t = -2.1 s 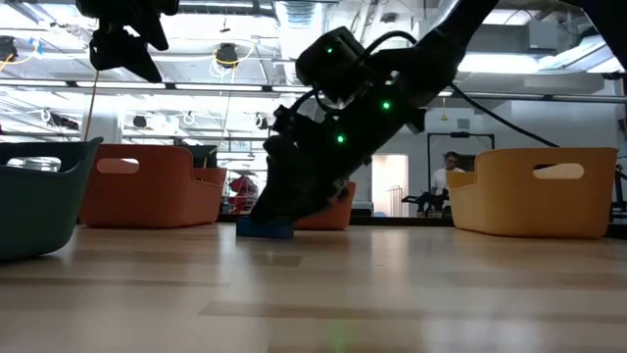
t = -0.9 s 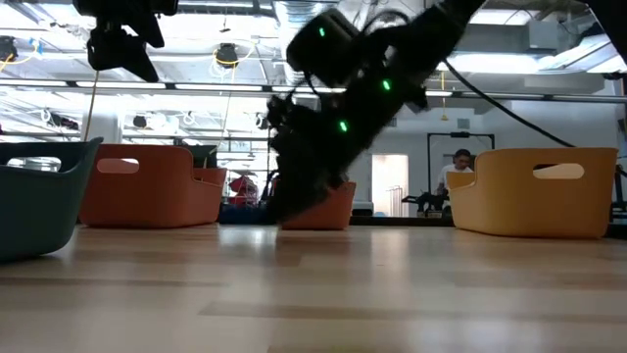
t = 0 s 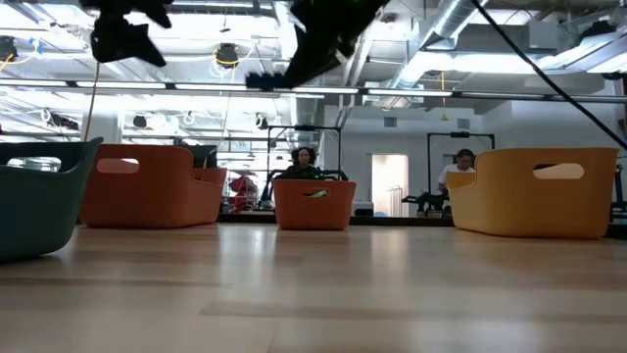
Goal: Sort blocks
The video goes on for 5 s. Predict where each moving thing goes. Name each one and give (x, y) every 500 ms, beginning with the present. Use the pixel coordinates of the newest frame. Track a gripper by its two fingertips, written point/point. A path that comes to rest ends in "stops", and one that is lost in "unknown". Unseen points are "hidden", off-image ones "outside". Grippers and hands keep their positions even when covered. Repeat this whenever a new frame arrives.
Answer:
robot's left gripper: (162, 66)/(167, 33) (223, 10)/outside outside outside outside outside outside outside outside (155, 10)/outside (141, 10)/outside
robot's right gripper: (284, 90)/(291, 90) (281, 21)/(288, 22) outside outside outside outside (308, 29)/(321, 33) (307, 32)/(321, 36) (308, 15)/(324, 27) (371, 29)/(384, 53) (435, 50)/(441, 80)

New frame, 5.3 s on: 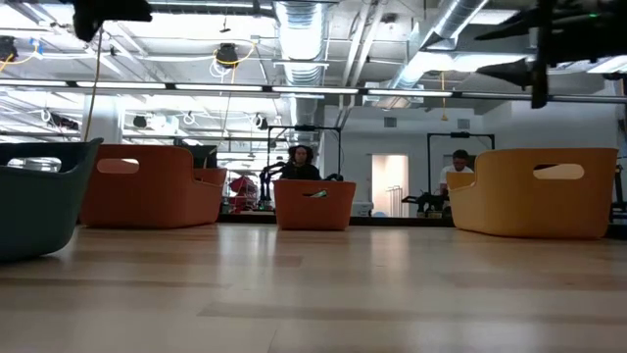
robot's left gripper: (153, 18)/(153, 11) outside (247, 1)/outside (220, 65)/(218, 58) (200, 99)/(199, 93) (203, 98)/(203, 93) (201, 44)/(197, 38) (168, 66)/(162, 59) (144, 139)/(138, 134) (131, 169)/(127, 163) (139, 139)/(135, 132)
robot's right gripper: (470, 39)/(472, 70) (493, 31)/(489, 65) (491, 38)/(488, 71) (487, 76)/(490, 103) (504, 104)/(502, 128) (512, 125)/(511, 147) (518, 65)/(500, 89) (577, 64)/(534, 93) (578, 67)/(535, 97) (578, 67)/(535, 96) (577, 104)/(534, 128)

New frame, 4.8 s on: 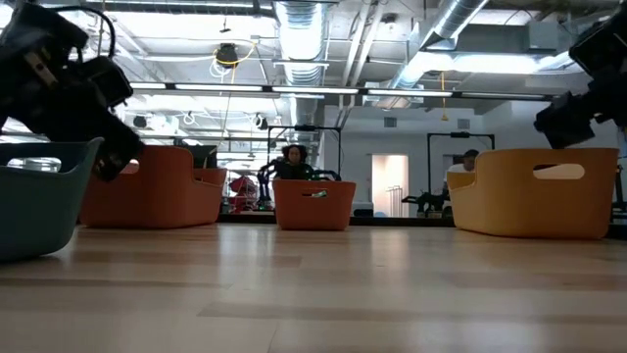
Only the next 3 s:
robot's left gripper: (133, 160)/(128, 154) (145, 105)/(141, 98) (146, 95)/(142, 88) stops

